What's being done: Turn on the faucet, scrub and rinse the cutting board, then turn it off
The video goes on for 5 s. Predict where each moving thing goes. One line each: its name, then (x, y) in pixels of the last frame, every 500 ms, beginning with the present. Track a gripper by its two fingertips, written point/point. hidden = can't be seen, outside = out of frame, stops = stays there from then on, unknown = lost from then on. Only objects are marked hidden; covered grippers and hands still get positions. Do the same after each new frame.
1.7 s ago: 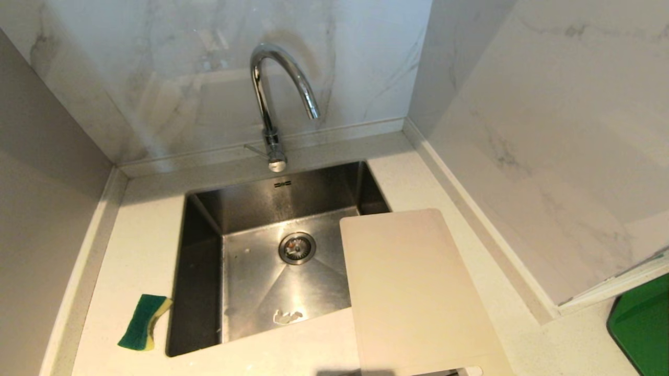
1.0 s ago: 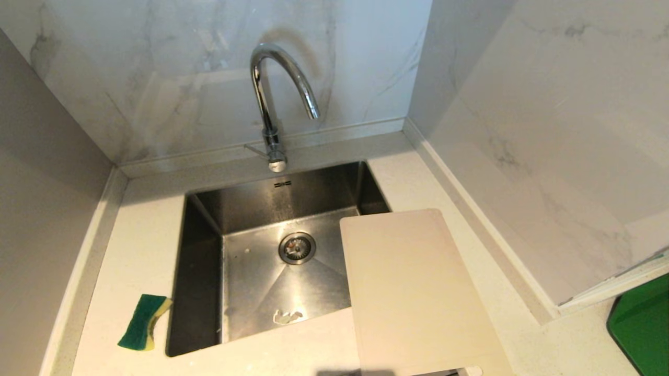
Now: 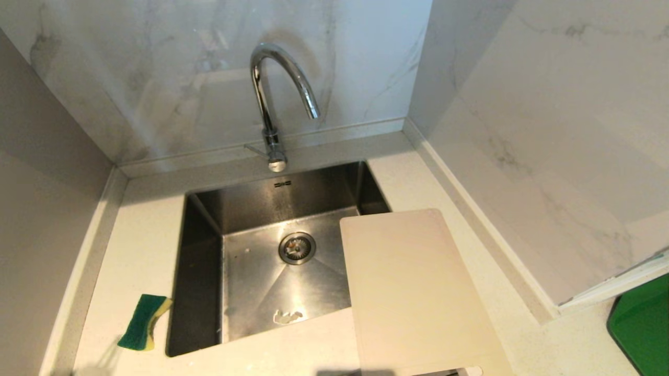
robot's left gripper: outside outside (110, 138)/(111, 138) (182, 137)/(183, 137) (222, 143)/(222, 142) (224, 144)/(243, 135) (221, 141)/(253, 122) (225, 138)/(262, 116) (228, 148)/(267, 126) (223, 159)/(263, 138) (226, 168)/(265, 149)

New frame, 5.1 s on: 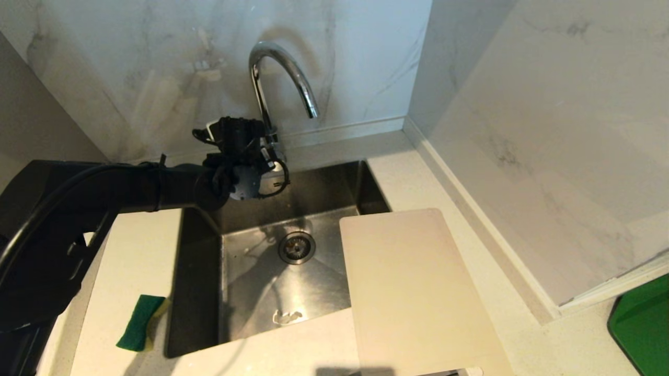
robot's left gripper: (228, 170)/(266, 151) (226, 173)/(265, 155) (228, 176)/(266, 159) (225, 182)/(263, 165) (222, 174)/(259, 153) (213, 179)/(248, 151) (210, 167)/(245, 136) (205, 154)/(244, 126) (210, 162)/(250, 138) (214, 167)/(253, 147) (214, 173)/(253, 153)

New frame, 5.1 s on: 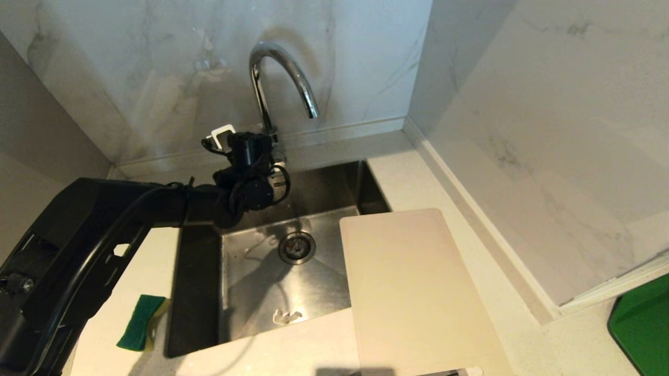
robot's left gripper: (213, 172)/(252, 153) (205, 172)/(244, 153) (204, 172)/(242, 153) (199, 173)/(237, 154) (197, 172)/(235, 153) (194, 170)/(233, 151) (195, 169)/(234, 149) (194, 171)/(232, 151) (192, 171)/(232, 150) (189, 161)/(230, 138) (186, 155)/(226, 128)

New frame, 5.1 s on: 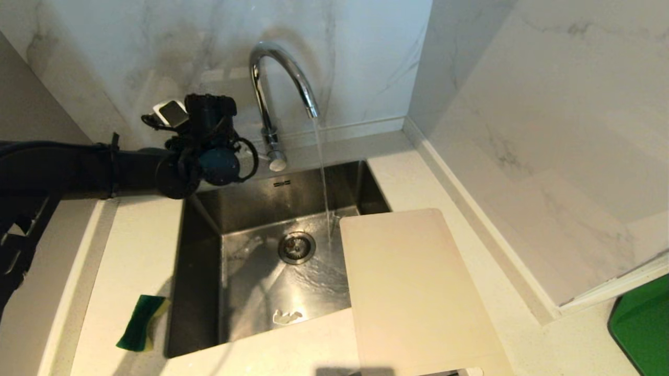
robot's left gripper: (185, 159)/(225, 132) (193, 174)/(230, 144) (198, 177)/(230, 141) (217, 176)/(246, 140) (225, 184)/(255, 152) (230, 190)/(260, 159) (231, 194)/(262, 164) (225, 194)/(256, 163) (205, 191)/(235, 154) (222, 175)/(248, 138) (229, 182)/(256, 149)

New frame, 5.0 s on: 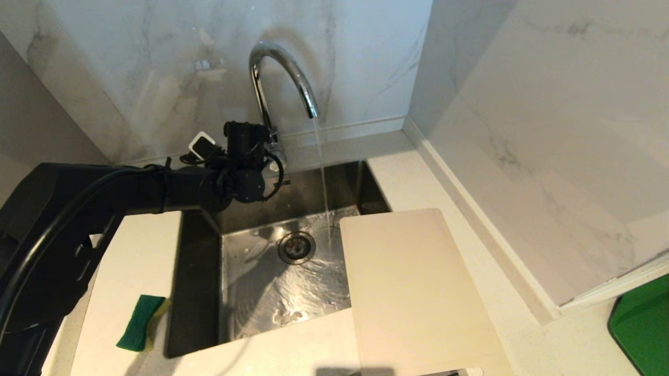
robot's left gripper: (229, 182)/(256, 149) (223, 176)/(252, 145) (224, 182)/(254, 154) (219, 185)/(250, 158) (218, 199)/(250, 170) (219, 197)/(249, 166) (211, 169)/(240, 133) (189, 150)/(226, 114) (155, 121)/(205, 90) (126, 113)/(172, 96) (144, 155)/(146, 155)

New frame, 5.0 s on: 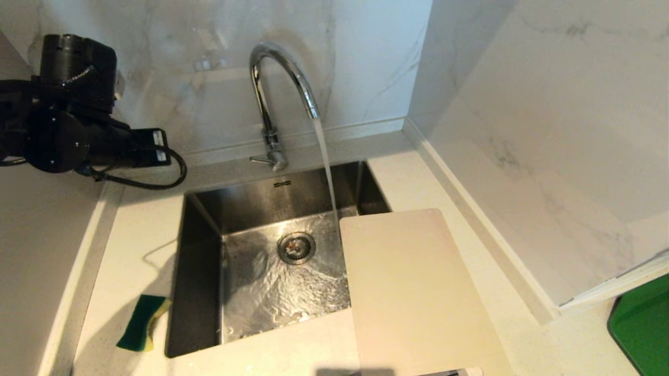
robot's left gripper: (144, 155)/(146, 155) (120, 207)/(121, 207) (115, 265)/(116, 265) (110, 313)/(111, 313) (105, 326)/(106, 326) (109, 323)/(134, 319) (102, 336)/(150, 328) (109, 340)/(162, 327) (123, 339)/(157, 331) (137, 333)/(138, 333) (132, 323)/(133, 322)

